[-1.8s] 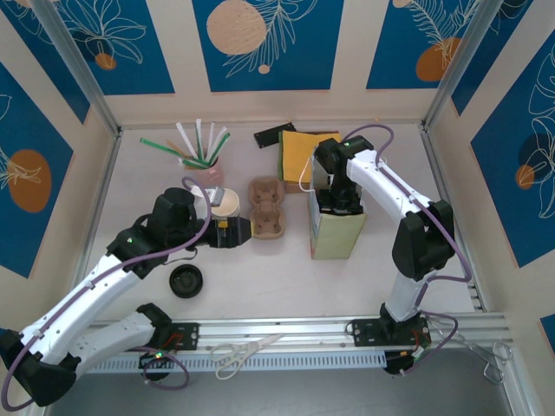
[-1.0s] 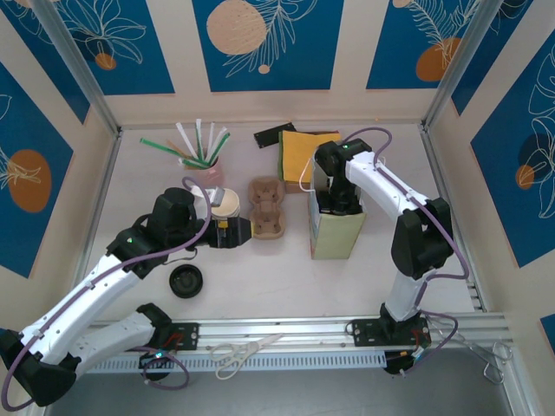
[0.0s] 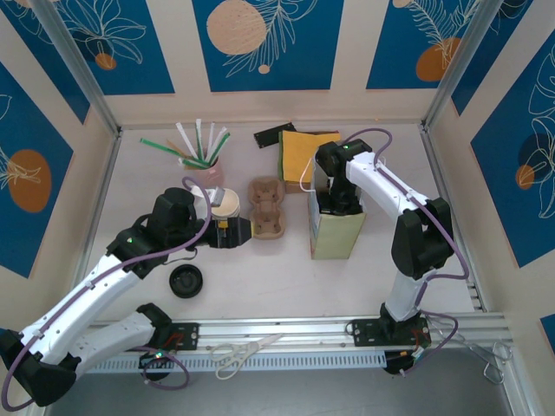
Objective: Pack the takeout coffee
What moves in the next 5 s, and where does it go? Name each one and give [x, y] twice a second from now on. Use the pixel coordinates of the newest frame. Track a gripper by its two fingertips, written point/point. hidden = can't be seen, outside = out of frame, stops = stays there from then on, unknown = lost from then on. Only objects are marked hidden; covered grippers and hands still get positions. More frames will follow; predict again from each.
robot's left gripper: [229, 226]/[253, 228] [230, 227]/[253, 228] [230, 227]/[253, 228] [230, 227]/[253, 228] [230, 227]/[253, 228] [230, 227]/[253, 228] [230, 227]/[253, 228] [228, 226]/[252, 228] [219, 220]/[245, 224] stops

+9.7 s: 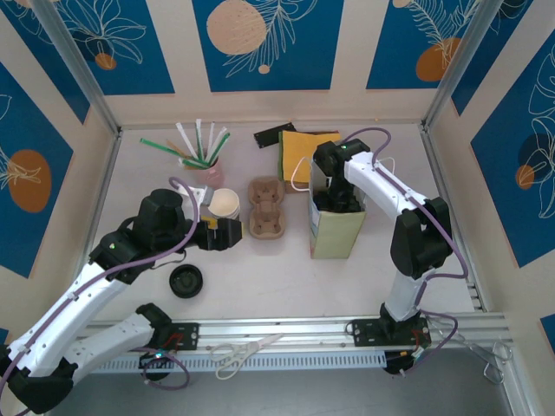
robot's right gripper: [321, 224]/[348, 226] [321, 223]/[348, 224] [321, 223]/[348, 224] [320, 222]/[349, 224] [319, 222]/[350, 224] [320, 221]/[350, 224] [318, 219]/[349, 221] [318, 219]/[350, 221] [321, 212]/[347, 215] [323, 206]/[343, 208] [323, 199]/[345, 201]

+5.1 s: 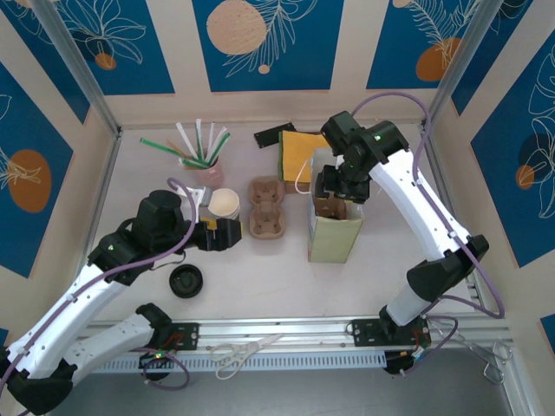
green wrapped straw: [173, 153] [173, 153] [173, 153] [173, 153] [173, 153] [173, 153] [173, 153] [173, 156] [167, 155] [166, 150] [170, 142]
robot's left gripper: [216, 224]/[242, 227] [218, 222]/[244, 225] [216, 211]/[245, 213] [196, 186]/[230, 187] [154, 160]/[184, 155] [135, 155]/[152, 143] [144, 154]/[156, 143] [151, 149]/[154, 146] [145, 139]/[147, 138] [146, 128]/[147, 127] [145, 114]/[147, 113]
robot's right gripper: [325, 197]/[347, 199] [333, 188]/[359, 193] [336, 174]/[370, 184] [311, 163]/[342, 167] [277, 162]/[308, 162] [260, 152]/[292, 152] [265, 151]/[298, 151] [267, 151]/[300, 151] [270, 150]/[303, 151] [271, 154]/[303, 155] [276, 158]/[309, 159]

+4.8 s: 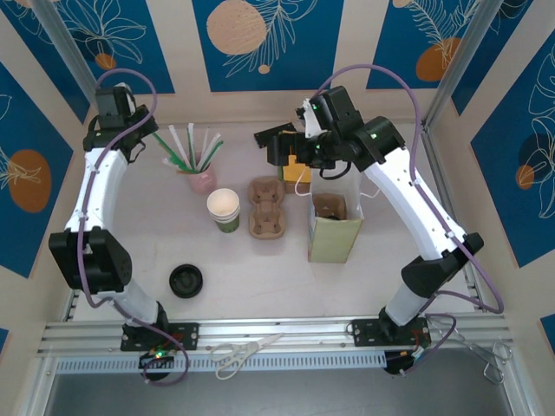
green wrapped straw: [166, 146] [176, 134] [225, 133] [269, 135] [309, 138] hidden hidden hidden [336, 217] stops
robot's left gripper: [145, 120]/[147, 119] [156, 104]/[158, 103] [202, 99]/[204, 99] [283, 114]/[285, 115] [318, 113]/[319, 114] [316, 118]/[317, 119] [327, 118]/[329, 119] [341, 139]/[358, 156] [316, 123]/[342, 141] [264, 114]/[290, 118] [265, 130]/[290, 132]
robot's right gripper: [273, 156]/[306, 157] [283, 163]/[316, 163] [319, 171]/[351, 174] [343, 181]/[377, 188] [355, 191]/[388, 200] [358, 189]/[391, 199] [355, 186]/[388, 197] [357, 187]/[389, 197] [349, 180]/[382, 190] [359, 154]/[391, 167] [383, 129]/[407, 150]

